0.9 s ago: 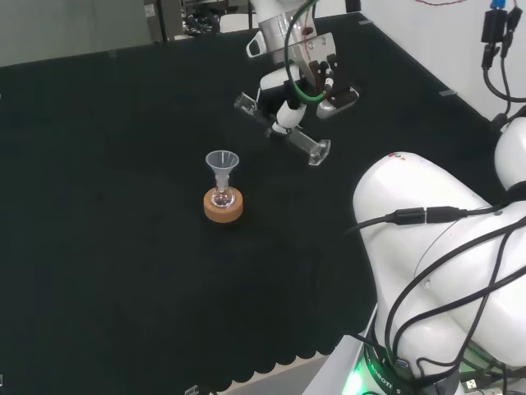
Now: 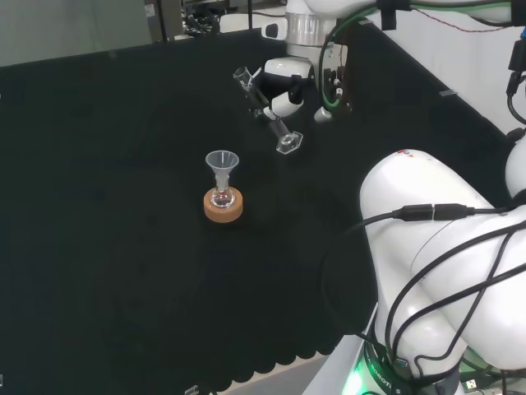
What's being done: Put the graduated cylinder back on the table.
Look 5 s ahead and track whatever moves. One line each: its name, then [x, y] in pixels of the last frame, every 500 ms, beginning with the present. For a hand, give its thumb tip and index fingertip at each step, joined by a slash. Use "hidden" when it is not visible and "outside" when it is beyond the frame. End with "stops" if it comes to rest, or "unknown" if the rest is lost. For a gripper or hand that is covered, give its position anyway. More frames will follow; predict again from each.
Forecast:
clear glass graduated cylinder: [266, 110] [262, 111] [253, 112] [251, 116] [251, 118] [252, 119] [254, 120] stops
white and black robot hand: [259, 115]/[250, 101] [253, 114]/[247, 100] [246, 117]/[241, 102] [244, 121]/[240, 107] [242, 123]/[239, 109] [245, 123]/[240, 110] [247, 124]/[242, 111] [248, 125]/[242, 112] [248, 125]/[242, 110] [249, 123]/[242, 101] [250, 120]/[243, 88]

